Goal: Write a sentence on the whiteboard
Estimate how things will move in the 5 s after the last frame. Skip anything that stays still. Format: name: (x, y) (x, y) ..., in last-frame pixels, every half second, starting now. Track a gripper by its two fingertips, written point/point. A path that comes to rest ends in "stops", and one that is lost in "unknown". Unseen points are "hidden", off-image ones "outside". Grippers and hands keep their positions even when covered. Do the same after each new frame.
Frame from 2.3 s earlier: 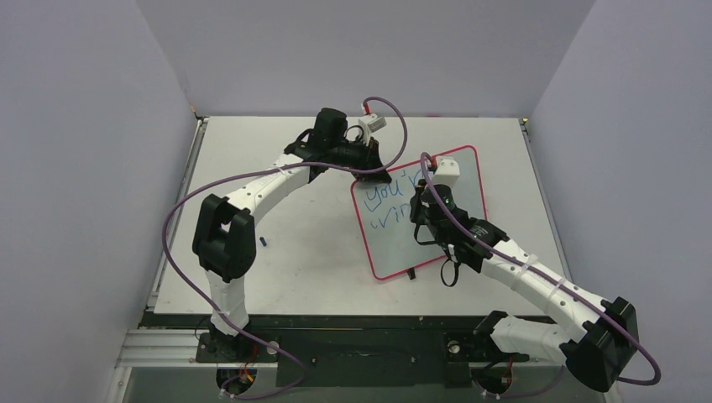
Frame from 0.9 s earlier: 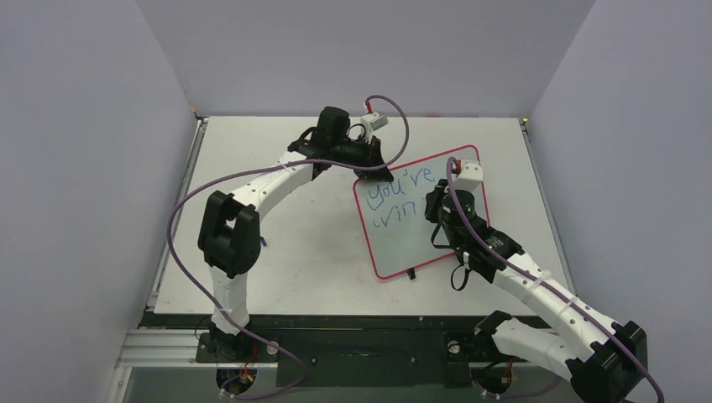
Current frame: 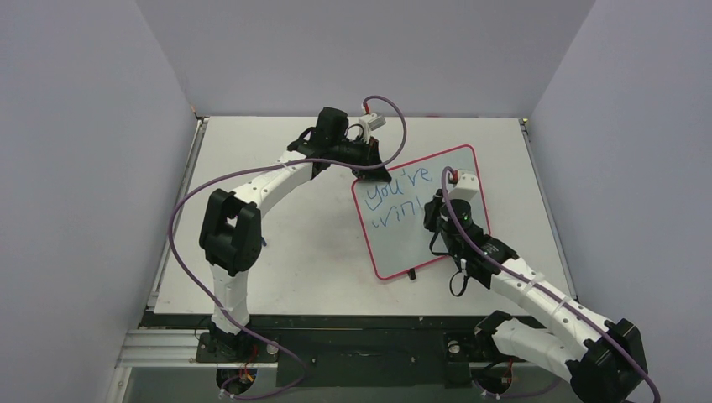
robot's right gripper: (428, 205)/(432, 205) (428, 204)/(431, 204) (427, 193)/(430, 194) (429, 193)/(432, 193) (432, 202)/(436, 203) (439, 202)/(442, 202) (437, 197)/(441, 197) (436, 194)/(439, 195) (441, 192)/(444, 193) (438, 189)/(441, 190) (435, 189)/(438, 189)

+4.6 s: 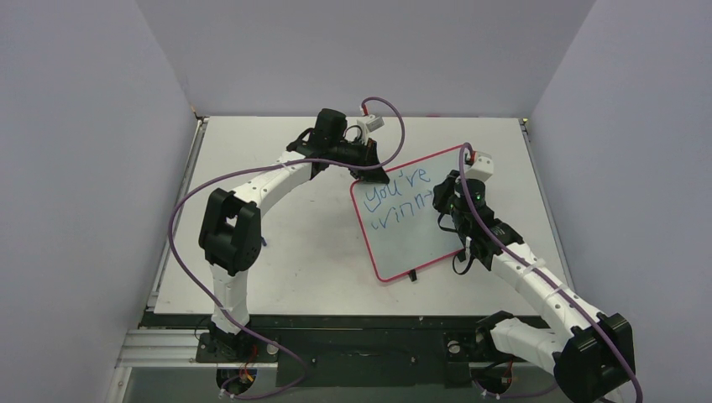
blue marker pen: (436, 193) (435, 196) (436, 200) (440, 206) (443, 204) (444, 198) (445, 193) (445, 190) (446, 195) stops
robot's right gripper: (436, 188)/(440, 189) (435, 191)/(438, 192) (435, 198)/(438, 199) (441, 205)/(445, 205) (452, 194)/(455, 195) (454, 191)/(457, 192) (451, 189)/(454, 190) (446, 186)/(449, 187) (446, 193)/(449, 194) stops

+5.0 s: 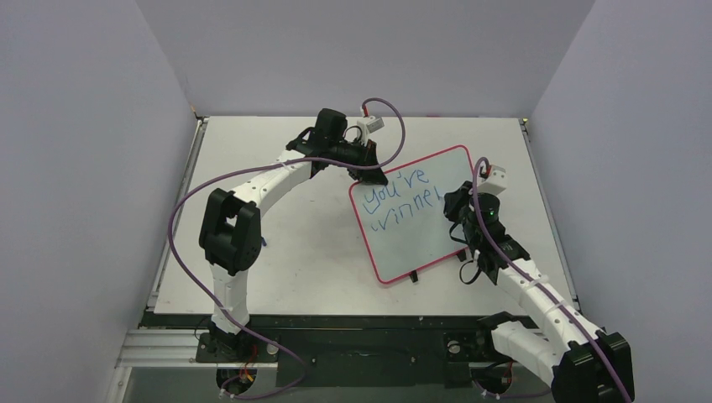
blue marker pen: (447, 197) (446, 192) (459, 189) (470, 192) (472, 195) (473, 197) (473, 198) (475, 201) (476, 202) (473, 204) (449, 202)
robot's left gripper: (386, 181)/(387, 182) (385, 181)/(387, 183) (386, 181)/(387, 183) (385, 183)/(386, 184) (383, 183)/(385, 185) (381, 187)/(386, 192) (379, 190)/(388, 200) (380, 188)/(389, 199) (379, 184)/(390, 195) (361, 167)/(373, 179) (347, 184)/(358, 210)
robot's right gripper: (448, 195)/(451, 196) (447, 188)/(450, 189) (461, 187)/(464, 188) (474, 189)/(477, 190) (475, 192)/(479, 193) (475, 195)/(479, 196) (475, 197)/(478, 199) (479, 199)/(483, 200) (480, 201)/(483, 202) (476, 202)/(479, 203) (450, 200)/(453, 200)

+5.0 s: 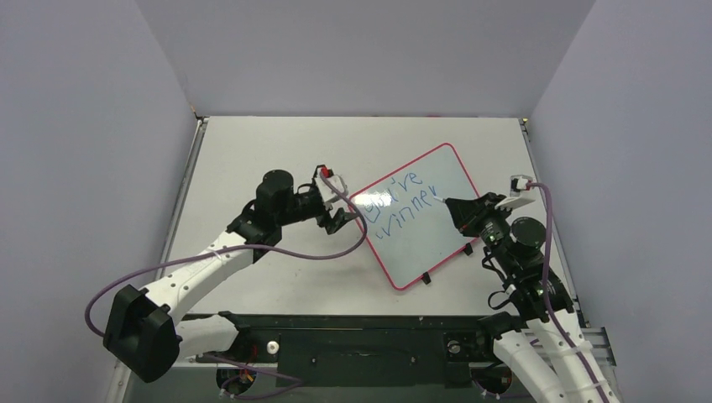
blue marker pen: (447, 201) (404, 210) (393, 210) (379, 219) (373, 220) (372, 223) (371, 227) (370, 228) (370, 228) (371, 228) (376, 224)
robot's left gripper: (347, 186)/(358, 212) (358, 196)/(366, 228) (365, 207)/(370, 239) (369, 205)/(375, 230) (374, 217)/(374, 220) (371, 219)/(372, 222) (370, 221)/(371, 225) (370, 222)/(371, 226) stops
robot's right gripper: (448, 200)/(451, 200) (406, 208)/(409, 208) (395, 208)/(398, 208) (380, 219)/(382, 218) (374, 217)/(376, 217) (379, 215)/(394, 211) (378, 230)/(388, 226) (375, 231)/(383, 227) (372, 227)/(378, 225) stops

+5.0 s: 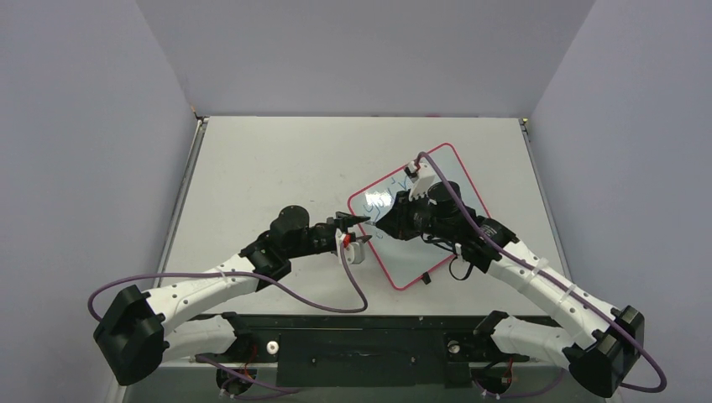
blue marker pen: (376, 224) (404, 221) (413, 231) (417, 237) (414, 243) (407, 250) (407, 256) (407, 260) (406, 253) (409, 247) (403, 233)
robot's left gripper: (370, 217)/(371, 233) (359, 192)/(368, 218) (353, 166)/(367, 179) (365, 184)/(372, 187) (371, 190)/(373, 191) (372, 190)/(374, 191) (372, 190)/(374, 191) (372, 190)/(374, 191) (371, 190)/(377, 193) (363, 181)/(371, 186) (351, 185)/(358, 207)
robot's right gripper: (378, 223)/(381, 222) (409, 220)/(412, 220) (418, 231)/(422, 231) (417, 237)/(420, 236) (413, 245)/(417, 244) (405, 250)/(409, 249) (406, 256)/(409, 255) (407, 266)/(411, 265) (406, 257)/(409, 257) (411, 250)/(414, 249) (402, 232)/(405, 232)

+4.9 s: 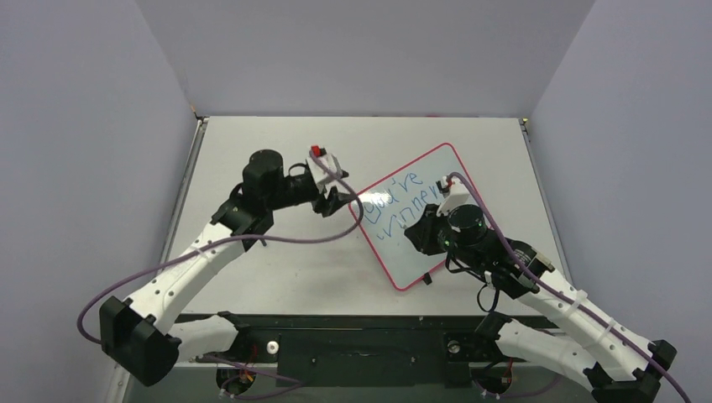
blue marker pen: (406, 233) (382, 237) (371, 236) (369, 233) (370, 229) (384, 223) (404, 226) (415, 236) (416, 239) hidden hidden
robot's left gripper: (348, 174)/(356, 194) (362, 213)/(362, 237) (375, 227)/(375, 236) (377, 228)/(377, 232) (377, 226)/(377, 229) (375, 213)/(377, 233) (359, 177)/(368, 194) (365, 176)/(373, 184) (370, 186)/(376, 188) (374, 190)/(376, 190) (375, 190)/(377, 190)
robot's right gripper: (407, 232)/(410, 231) (383, 238)/(386, 237) (374, 237)/(377, 236) (371, 233)/(379, 231) (373, 227)/(378, 226) (377, 222)/(380, 222) (408, 229)/(412, 229) (418, 239)/(421, 239) (418, 239)/(422, 239) (414, 242)/(417, 241) (402, 249)/(406, 248)

